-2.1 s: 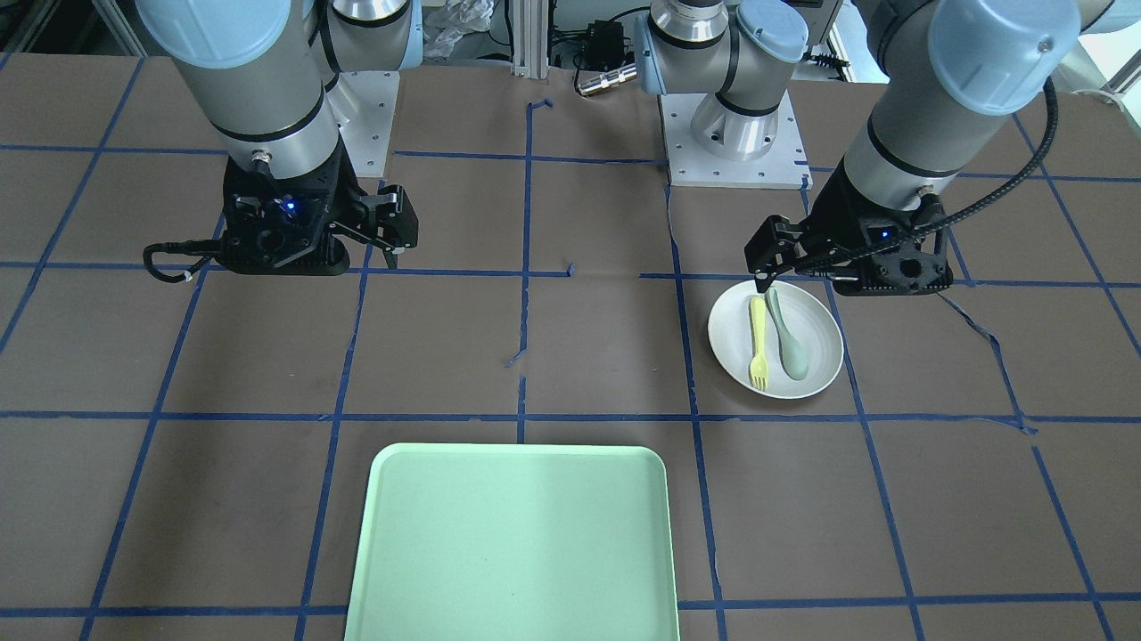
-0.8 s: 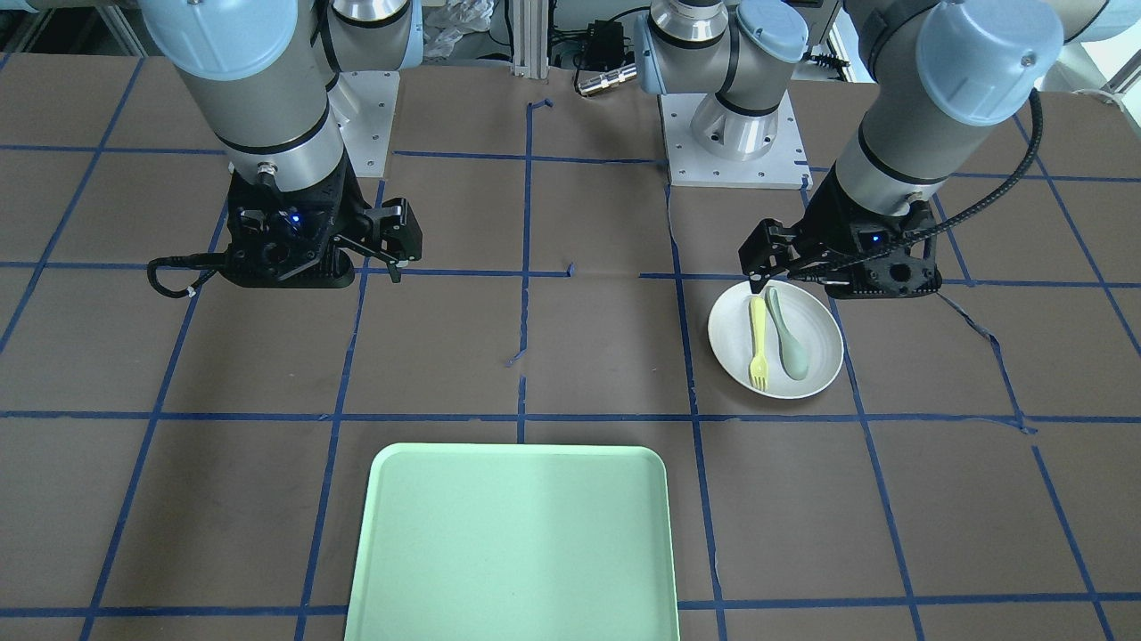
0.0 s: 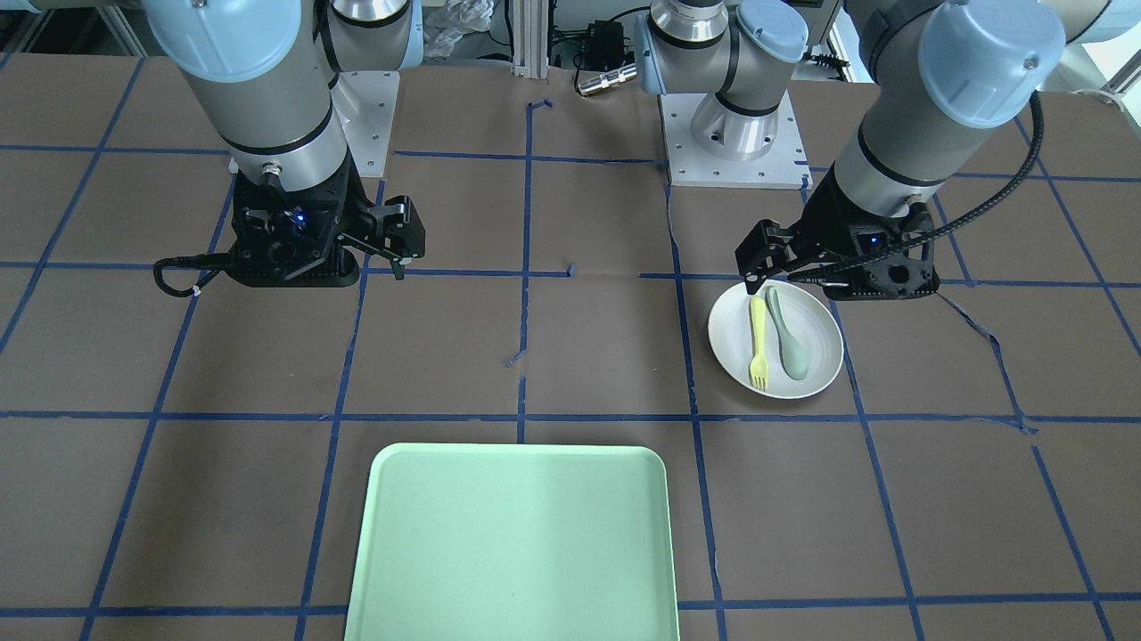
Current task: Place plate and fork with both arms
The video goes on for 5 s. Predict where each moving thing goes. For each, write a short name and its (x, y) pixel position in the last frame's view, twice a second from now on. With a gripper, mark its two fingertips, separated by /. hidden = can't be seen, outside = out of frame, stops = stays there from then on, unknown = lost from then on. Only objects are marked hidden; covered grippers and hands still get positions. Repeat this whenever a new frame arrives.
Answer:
white round plate: (776, 338) (776, 338) (776, 338) (776, 338) (776, 338) (776, 338) (776, 338) (776, 338) (776, 338) (769, 357) (763, 377)
yellow plastic fork: (758, 342) (758, 342) (758, 342) (758, 342) (758, 342) (758, 342) (758, 342) (758, 342) (758, 342) (748, 362) (738, 384)
pale green spoon: (788, 337) (788, 337) (788, 337) (788, 337) (788, 337) (788, 337) (788, 337) (788, 337) (788, 337) (775, 357) (761, 378)
robot's left gripper: (827, 285)/(751, 288) (806, 280)/(729, 283) (800, 279)/(723, 281) (848, 303)/(772, 307) (907, 322)/(838, 324) (911, 340)/(853, 346) (869, 347)/(816, 350) (848, 340)/(809, 340) (842, 336)/(818, 336) (832, 333)/(826, 333) (844, 340)/(841, 340)

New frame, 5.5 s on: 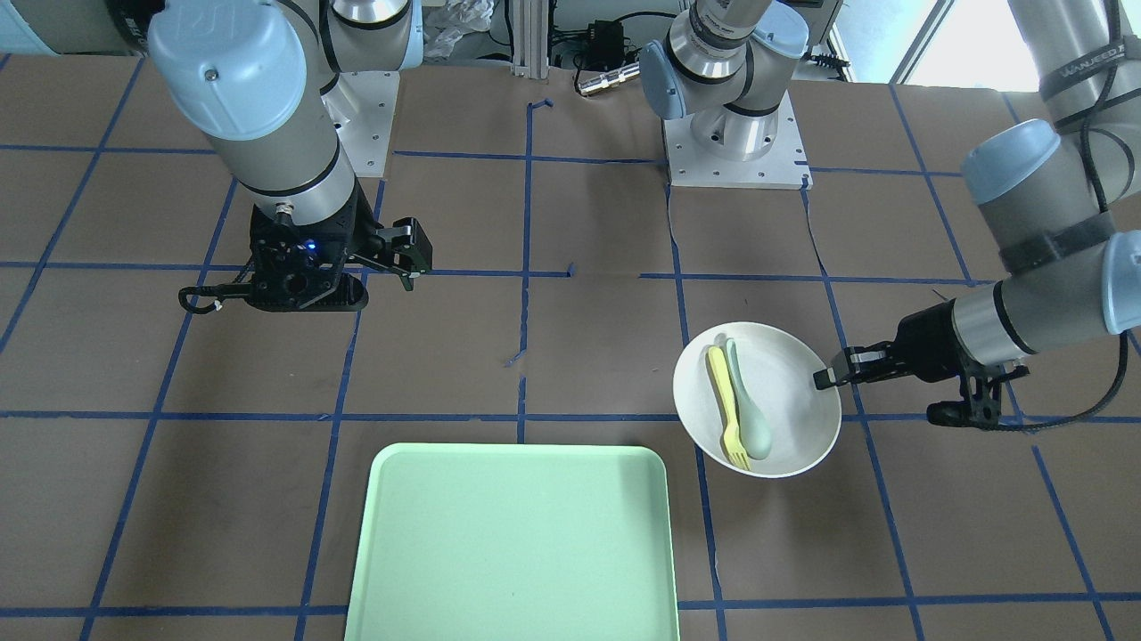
white round plate: (756, 399) (662, 461) (567, 523) (518, 554) stops
yellow plastic fork: (727, 408) (635, 470) (542, 532) (494, 562) stops
pale green spoon: (745, 401) (655, 461) (565, 520) (519, 551) stops
robot's left gripper: (815, 384)/(813, 384) (722, 468)/(720, 468) (627, 520)/(624, 520) (591, 541)/(588, 541) (588, 541)/(585, 541) (621, 534)/(575, 531) (725, 471)/(652, 470) (779, 377)/(705, 380) (774, 332)/(702, 335) (772, 327)/(701, 329) (767, 323)/(697, 324)
robot's right gripper: (405, 283)/(322, 285) (402, 283)/(318, 285) (402, 283)/(318, 285) (403, 283)/(319, 285) (404, 283)/(320, 286) (406, 306)/(321, 309) (418, 420)/(333, 419) (440, 504)/(366, 500) (475, 535)/(423, 530) (497, 552)/(451, 546) (495, 550)/(461, 545)

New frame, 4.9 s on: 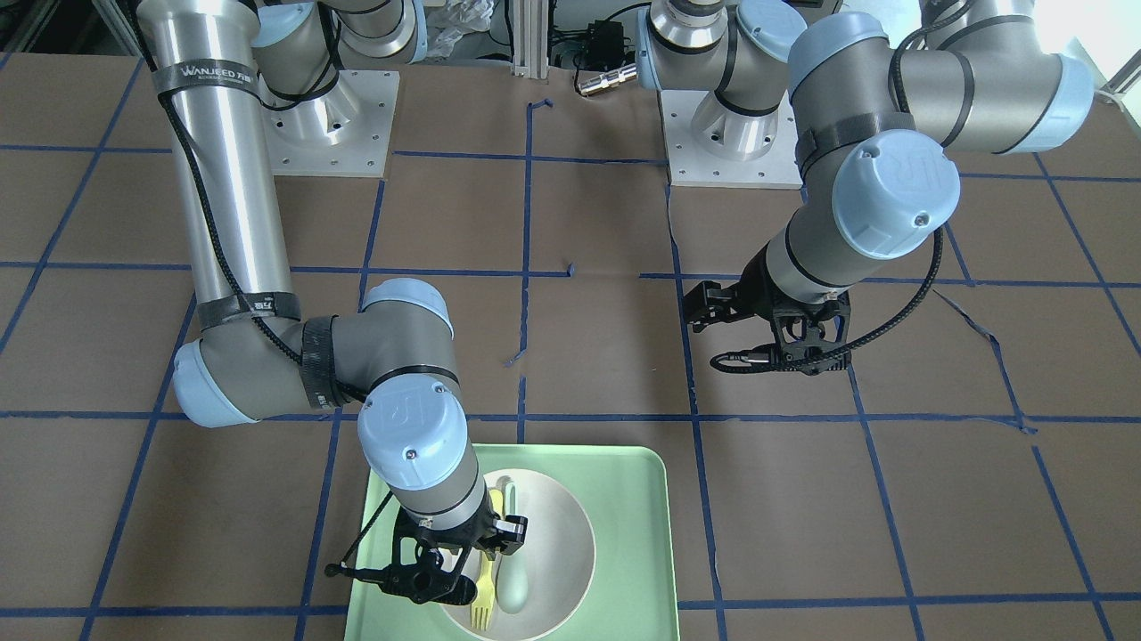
yellow plastic fork: (487, 559) (487, 559) (487, 559) (487, 559) (487, 559) (464, 559) (437, 558) (410, 557) (401, 561) (396, 565) (392, 568)
robot's right gripper: (494, 550)/(459, 545) (500, 547)/(466, 543) (507, 542)/(472, 538) (504, 543)/(468, 539) (501, 542)/(468, 538) (490, 541)/(483, 540) (487, 536)/(480, 535) (437, 539)/(430, 538) (401, 535)/(394, 535) (413, 548)/(405, 549) (411, 535)/(364, 540)

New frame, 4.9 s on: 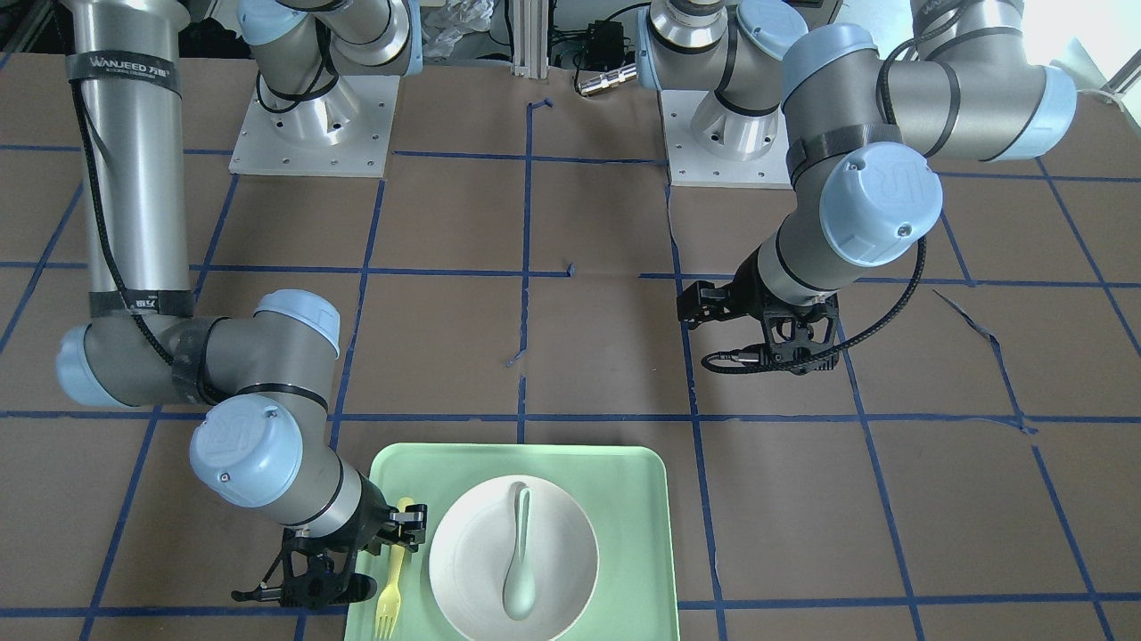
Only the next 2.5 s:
robot's left gripper: (761, 321)/(692, 322) (760, 320)/(691, 322) (791, 307)/(716, 311) (800, 297)/(723, 301) (780, 287)/(703, 289) (780, 276)/(701, 277)
robot's right gripper: (414, 544)/(381, 547) (393, 468)/(315, 475) (349, 354)/(260, 356) (365, 293)/(275, 294) (374, 287)/(285, 288) (375, 288)/(285, 289)

